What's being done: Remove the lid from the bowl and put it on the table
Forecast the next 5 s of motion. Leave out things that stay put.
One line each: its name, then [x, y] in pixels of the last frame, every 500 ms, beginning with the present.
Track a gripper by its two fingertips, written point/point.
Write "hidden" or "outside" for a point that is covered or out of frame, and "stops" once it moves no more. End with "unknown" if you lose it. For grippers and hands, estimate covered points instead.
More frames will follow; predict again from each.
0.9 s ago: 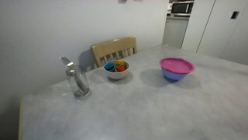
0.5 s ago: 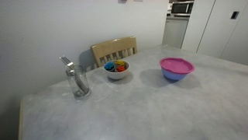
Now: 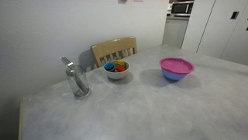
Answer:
gripper: outside [209, 36]/[211, 47] [204, 37]/[206, 48] [200, 33]/[200, 44] [185, 38]/[180, 48] [172, 49]/[163, 57] [170, 59]/[160, 67] [173, 61]/[163, 69] [175, 67]/[165, 75] [173, 71]/[167, 75] [170, 72]/[169, 73]

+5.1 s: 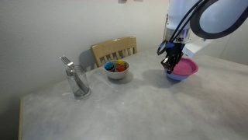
pink lid: [181, 66] [180, 64] [181, 56] [187, 44] [191, 38] [190, 39] [184, 51] [185, 59] stops
gripper: [170, 72]/[169, 73] [170, 69]/[169, 70] [172, 61]/[171, 62] [179, 50]/[178, 51] [188, 40]/[188, 41] [187, 43]/[186, 44] [183, 54]/[183, 55] [185, 60]/[184, 61] [184, 63]/[183, 65] [184, 52]/[181, 58] [185, 39]/[183, 46]

